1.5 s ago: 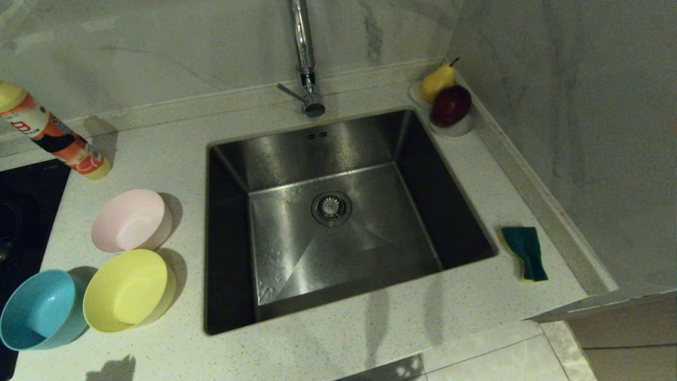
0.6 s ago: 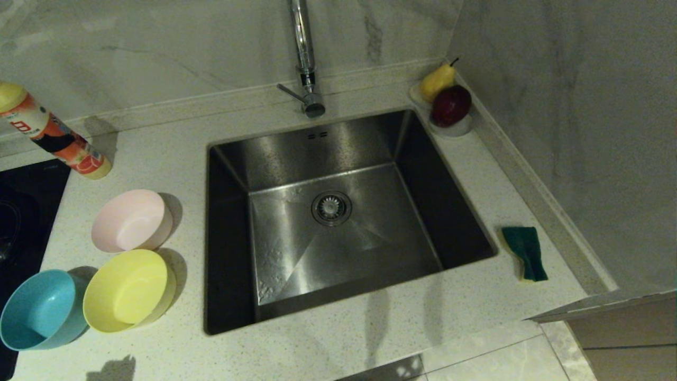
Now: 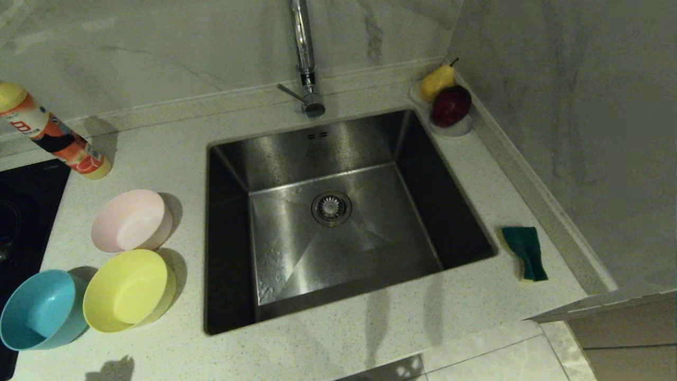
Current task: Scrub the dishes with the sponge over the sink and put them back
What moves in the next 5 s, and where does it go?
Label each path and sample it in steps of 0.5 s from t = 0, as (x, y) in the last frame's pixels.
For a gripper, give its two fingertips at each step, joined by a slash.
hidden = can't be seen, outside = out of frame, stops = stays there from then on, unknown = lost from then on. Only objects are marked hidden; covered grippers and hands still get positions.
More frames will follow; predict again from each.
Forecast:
robot's left gripper: outside outside outside outside (49, 177)/(53, 175) (34, 168)/(73, 149) (36, 160)/(85, 135) (43, 156)/(93, 129) (53, 155)/(102, 130) (54, 141)/(106, 120) (57, 142)/(108, 121)

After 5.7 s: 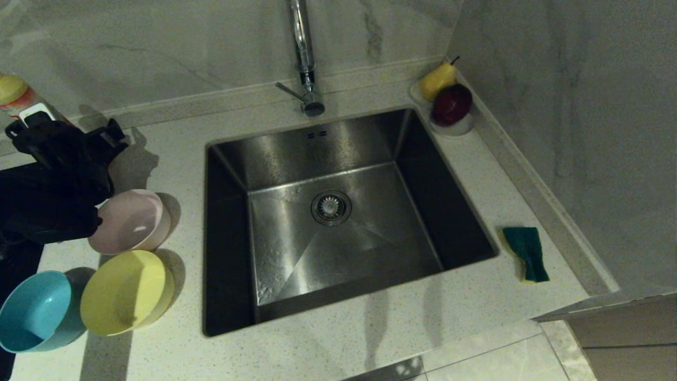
yellow and orange dish soap bottle: (52, 126) (60, 116) (58, 104) (25, 68) (7, 27) (27, 13) (88, 25) (198, 31) (295, 44) (380, 70) (459, 103)
robot's left gripper: (59, 144)/(110, 123) (69, 133)/(99, 120) (65, 127)/(90, 116) (8, 77)/(39, 63) (11, 27)/(51, 15) outside outside/(143, 10) (206, 15)/(256, 40) (293, 30)/(342, 56) (357, 62)/(401, 91) (424, 119)/(458, 150)

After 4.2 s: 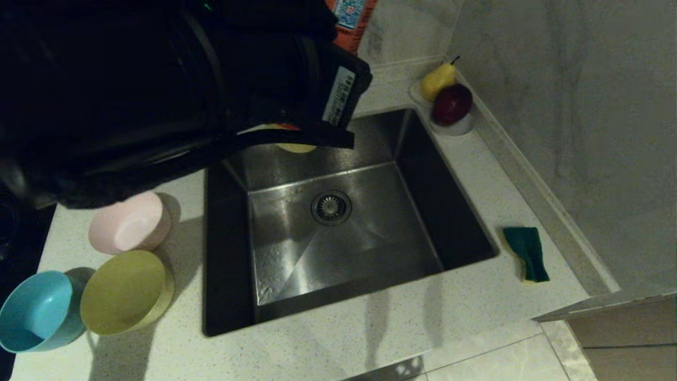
yellow and orange dish soap bottle: (332, 51) (411, 83) (491, 116) (519, 171) (509, 215) (501, 232) (493, 240) (486, 247) (478, 254) stops
robot's left gripper: (318, 41)/(365, 69) (387, 78)/(428, 108) (440, 137)/(471, 167) (454, 177)/(475, 208) (448, 204)/(461, 235) (443, 210)/(449, 241) (433, 212)/(436, 241) (426, 220)/(428, 248) (423, 229)/(423, 255) stops

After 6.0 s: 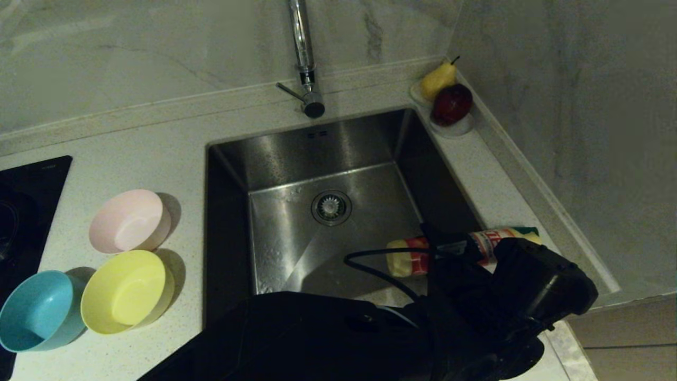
yellow and orange dish soap bottle: (478, 249) (479, 251) (479, 253) (478, 250) (481, 226) (498, 157) (516, 85) hidden hidden hidden hidden
robot's left gripper: (425, 227)/(424, 251) (425, 228)/(424, 253) (425, 230)/(424, 254) (425, 230)/(424, 254) (430, 209)/(436, 233) (438, 175)/(459, 195) (446, 84)/(486, 101) outside outside outside outside

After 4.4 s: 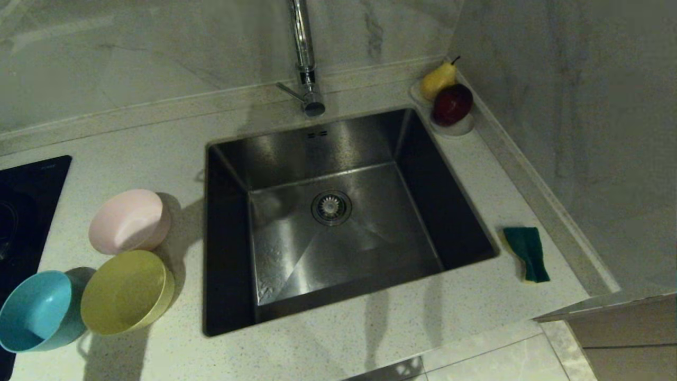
robot's left gripper: outside outside outside outside outside (15, 145)/(44, 130) (34, 149)/(61, 135) (31, 142)/(59, 128) (36, 143)/(62, 129) (39, 149)/(64, 135) (37, 151)/(63, 136)

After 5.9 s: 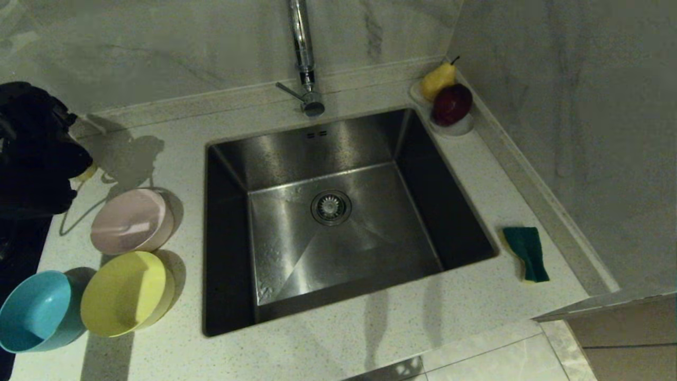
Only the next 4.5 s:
robot's left gripper: outside/(39, 99) outside outside outside outside outside outside outside outside outside

